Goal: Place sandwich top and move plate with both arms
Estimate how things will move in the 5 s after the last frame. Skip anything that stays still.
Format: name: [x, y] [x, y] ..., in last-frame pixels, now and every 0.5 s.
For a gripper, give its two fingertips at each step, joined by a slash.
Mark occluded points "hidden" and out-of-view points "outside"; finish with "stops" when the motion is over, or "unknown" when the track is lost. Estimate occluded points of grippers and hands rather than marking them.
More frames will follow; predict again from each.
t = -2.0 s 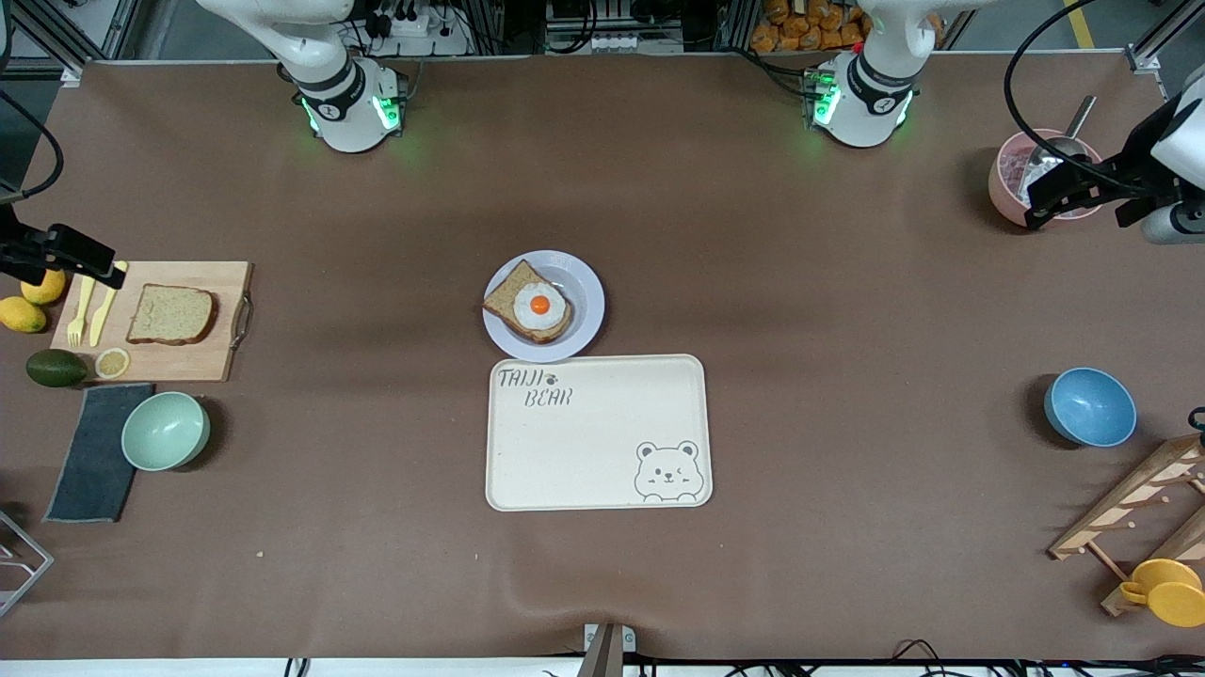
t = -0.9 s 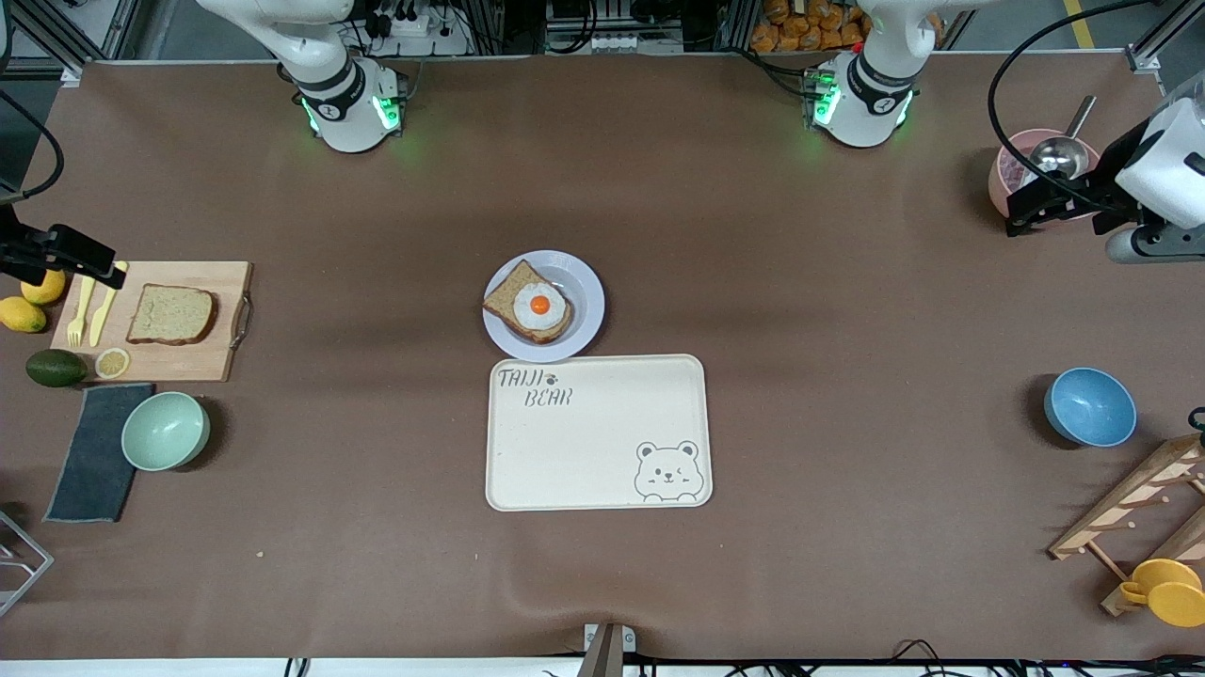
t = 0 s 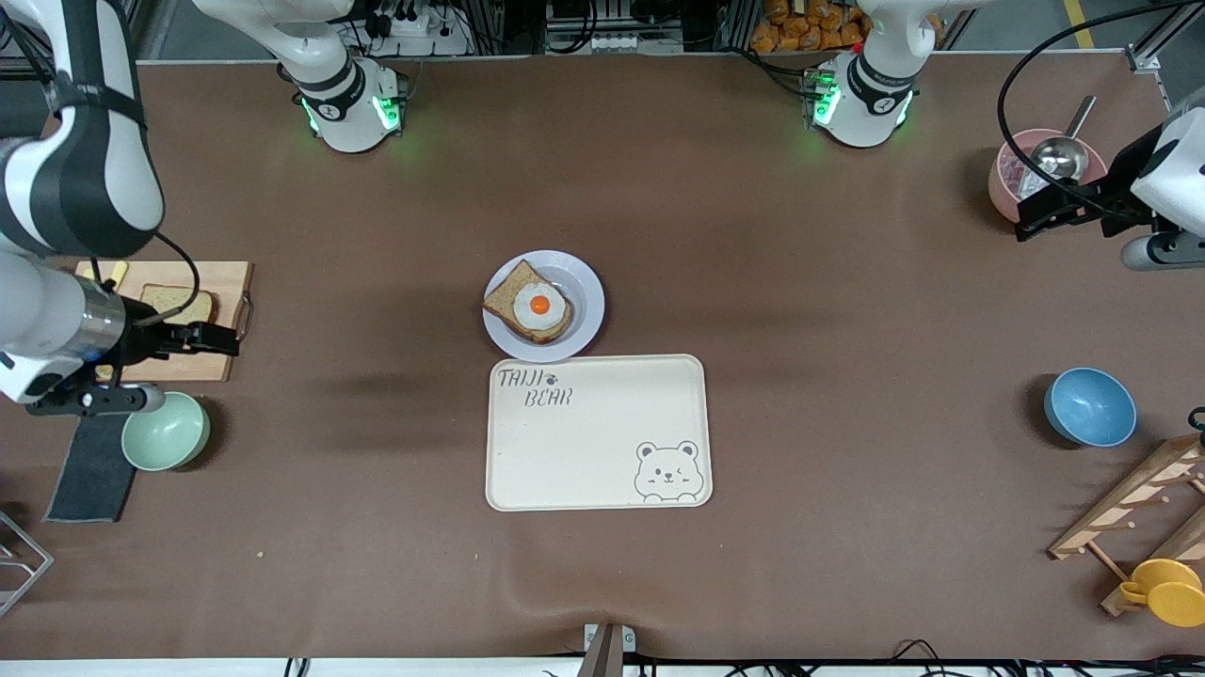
robot's left gripper: [1021, 235]/[1100, 230] [1011, 246]/[1088, 242] [1007, 251]/[1084, 247] [1002, 256]/[1078, 252] stops
robot's right gripper: [168, 352]/[232, 349] [154, 355]/[216, 356] [101, 339]/[156, 341] [86, 320]/[135, 319] [94, 319]/[142, 318] [92, 305]/[138, 305] [110, 301]/[154, 302] [126, 302]/[162, 303] [141, 303]/[160, 303] [138, 306]/[139, 306] [134, 312]/[135, 312]

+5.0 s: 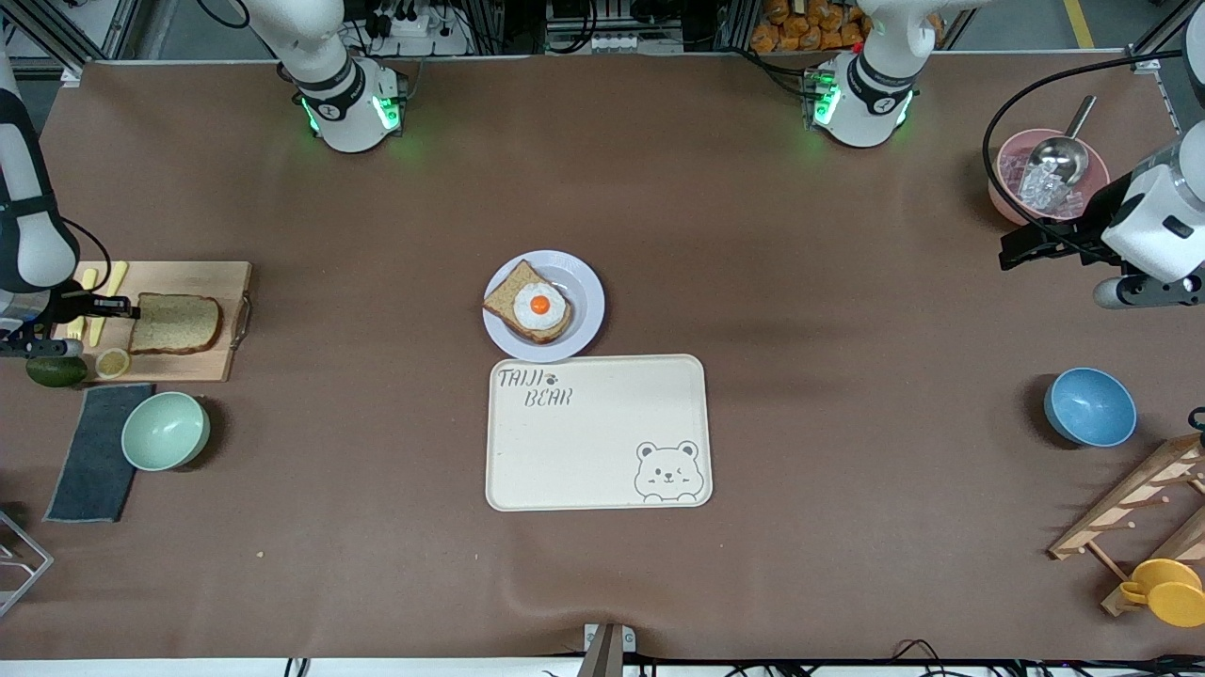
plain bread slice: [175, 323] [173, 326] [164, 327] [153, 329] [145, 328] [144, 330] [179, 342] [236, 358] [313, 361] [404, 345] [475, 323]
robot's right gripper: [134, 312]/[134, 312] [124, 314]/[125, 314] [116, 314]/[116, 314] [106, 308]/[107, 308] [106, 306]/[106, 306] [103, 307]/[103, 307] [125, 319]/[125, 319] [183, 336]/[184, 335] [279, 344]/[279, 343] [377, 325]/[377, 325] [458, 296]/[459, 296]

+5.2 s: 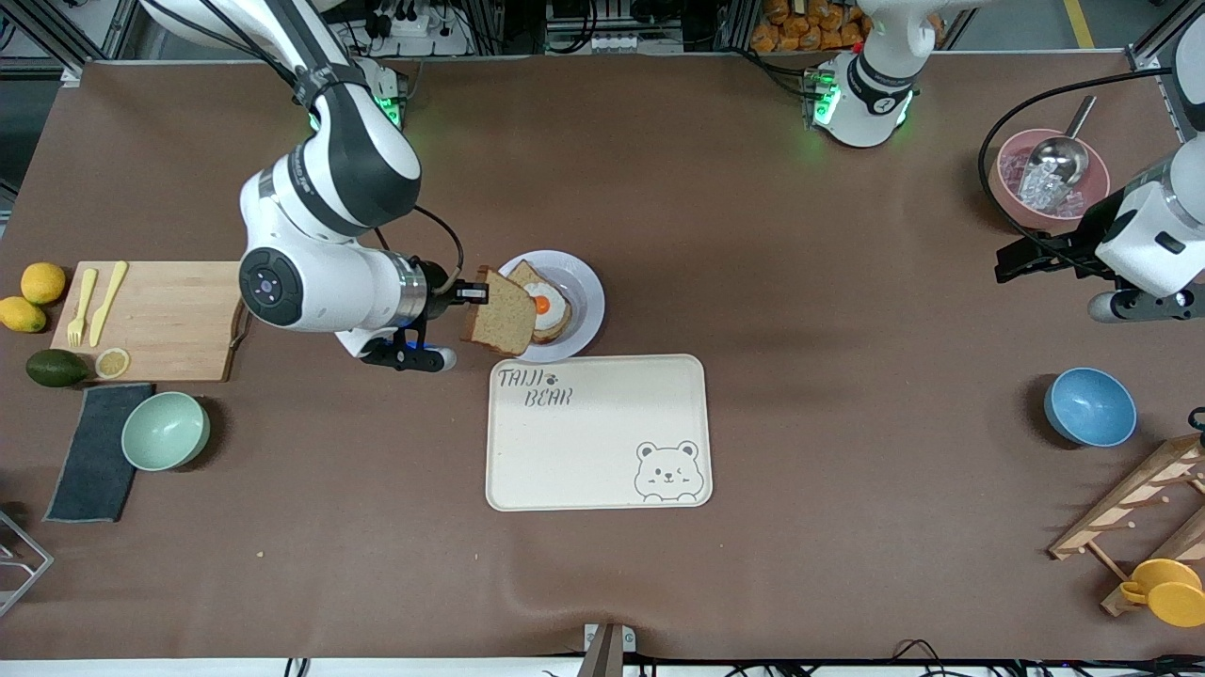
plain bread slice: [501, 314] [515, 305] [522, 300] [526, 299] stops
robot's left gripper: [1001, 276]/[1074, 271] [1002, 276]/[1075, 271] [1014, 271]/[1088, 265] [1018, 271]/[1092, 265] [979, 259]/[1046, 257] [961, 252]/[1026, 252] [954, 255]/[1018, 255] [947, 256]/[1010, 256] [858, 295]/[898, 291] [774, 299]/[800, 285] [734, 283]/[748, 275]
robot's right gripper: [480, 291]/[481, 291] [505, 282]/[506, 282] [512, 275]/[512, 275] [515, 273]/[516, 273] [517, 271]/[517, 271] [514, 267]/[514, 267] [502, 265]/[519, 263] [448, 278]/[495, 271] [355, 305]/[404, 303] [211, 325]/[262, 319] [114, 305]/[178, 300]

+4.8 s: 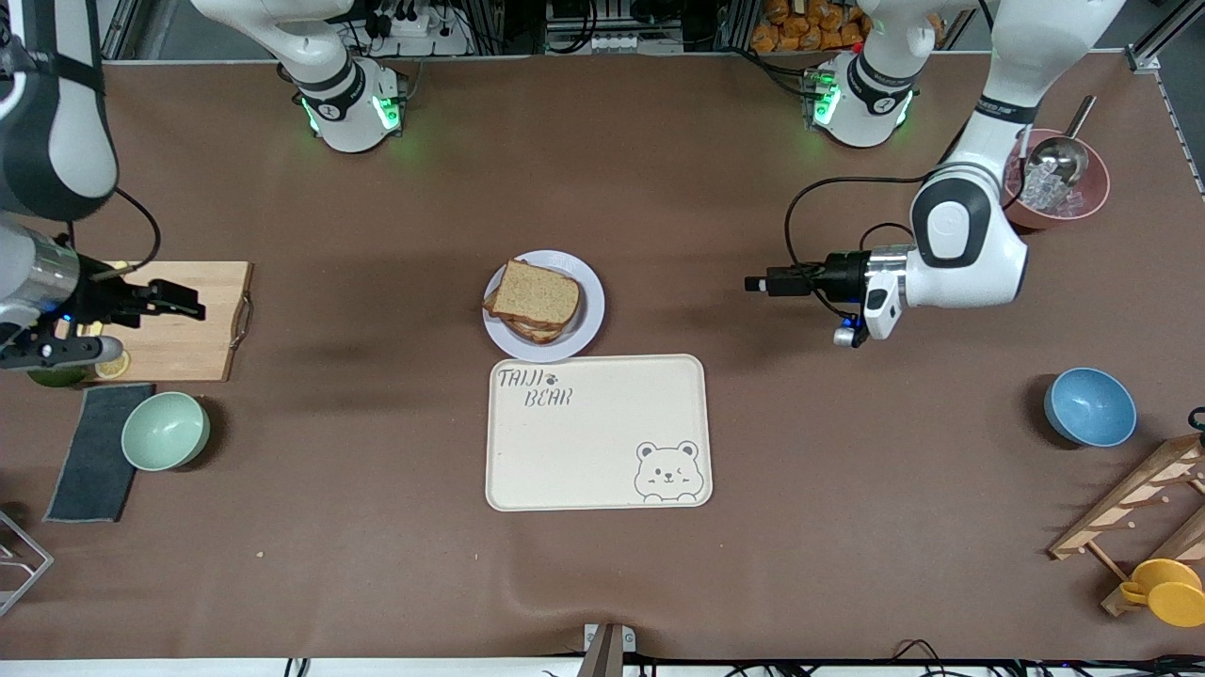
robot's left gripper: [745, 284]/[765, 274] [699, 285]/[709, 282] [650, 279]/[657, 285] [623, 283]/[629, 293] [610, 299]/[616, 309] [596, 309]/[605, 319] [590, 310]/[599, 319] stops
robot's right gripper: [139, 320]/[199, 312] [61, 278]/[129, 276] [29, 242]/[99, 247] [10, 234]/[83, 236] [23, 232]/[96, 233] [29, 235]/[104, 228] [22, 235]/[98, 228] [10, 235]/[86, 229] stops

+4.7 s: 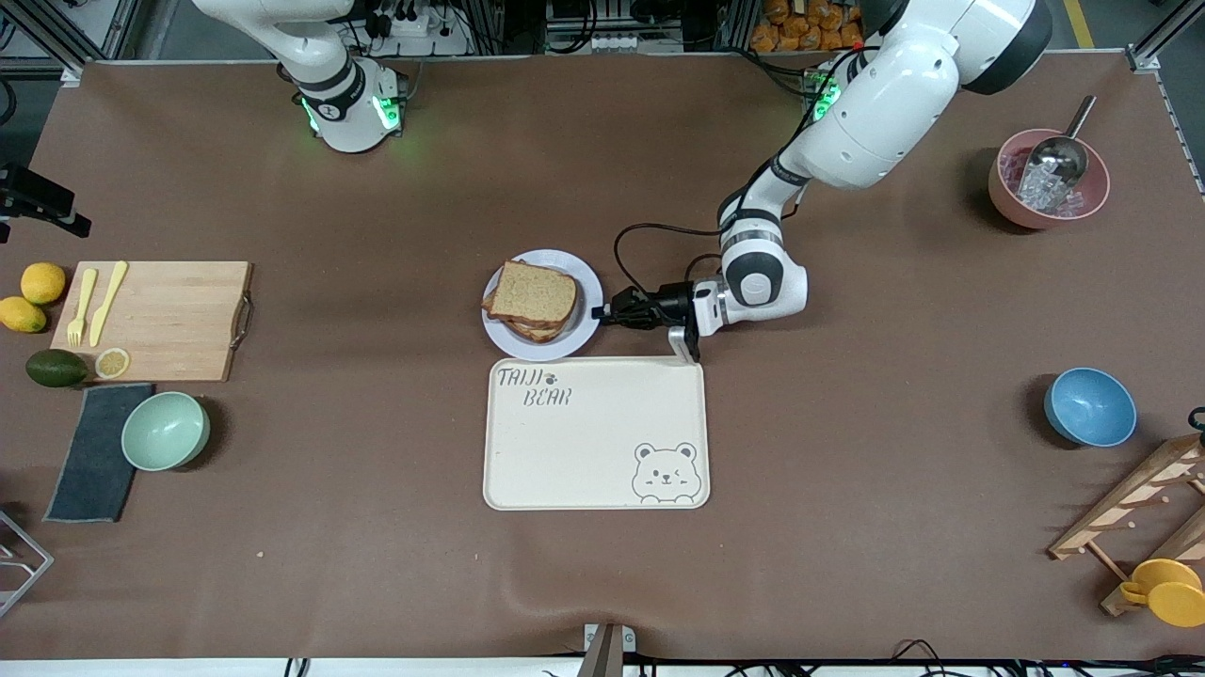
plain bread slice: [533, 293] [534, 293] [534, 293] [535, 295] [551, 320] [582, 369] [598, 409] [605, 426] [607, 433] [612, 434] [618, 427]
pale round plate: [542, 305] [544, 304] [545, 303] [546, 305] [562, 330] [591, 376] [606, 414] [613, 432] [617, 437] stops
bread slice with fried egg: [529, 303] [530, 302] [530, 301] [531, 303] [547, 328] [575, 377] [591, 416] [597, 432] [602, 438] [606, 438] [610, 433]
robot's left gripper: [592, 314]/[593, 315] [595, 317]/[595, 318] [595, 318]/[596, 319] [599, 309]/[599, 310] [616, 330]/[617, 331] [657, 377]/[657, 378] [671, 416]/[671, 416] [673, 427]/[673, 428] [677, 435]/[677, 436] stops

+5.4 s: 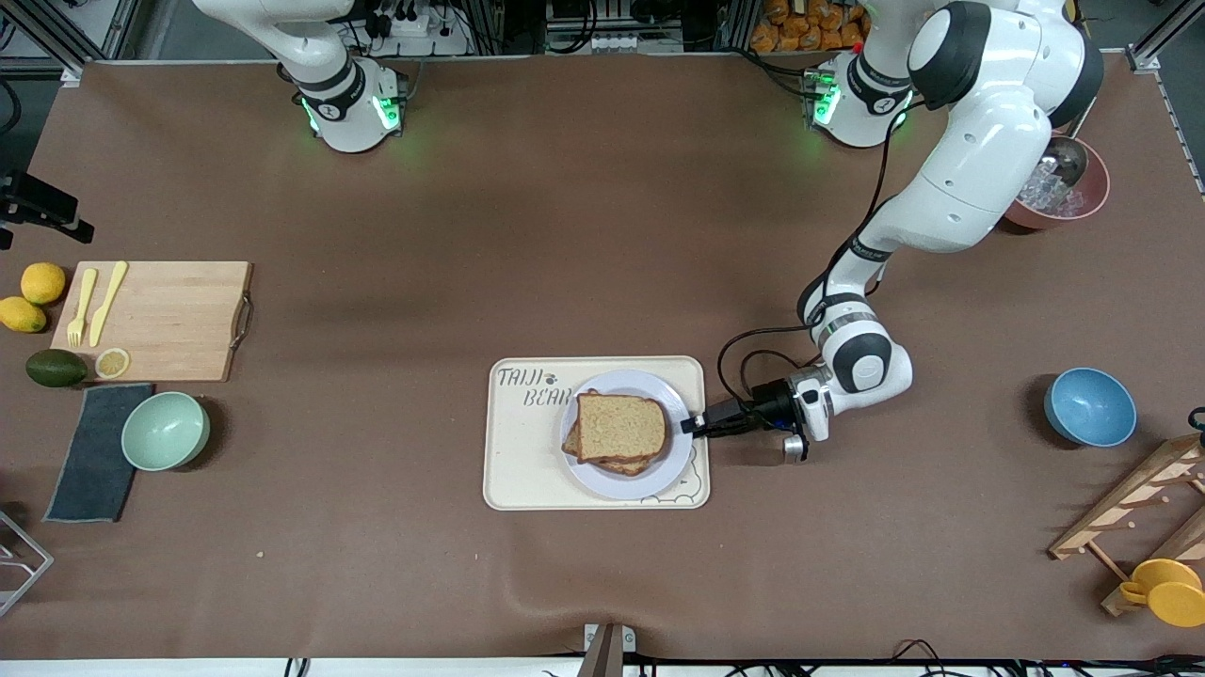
robot's left gripper: [683, 429]/[687, 435] [690, 428]/[694, 436] [706, 430]/[712, 436] [736, 429]/[748, 431] [787, 420]/[820, 422] [870, 383]/[927, 392] [962, 356]/[1036, 365] [1027, 305]/[1112, 309] [1045, 254]/[1131, 256] [1024, 222]/[1107, 220] [1024, 226]/[1105, 220]

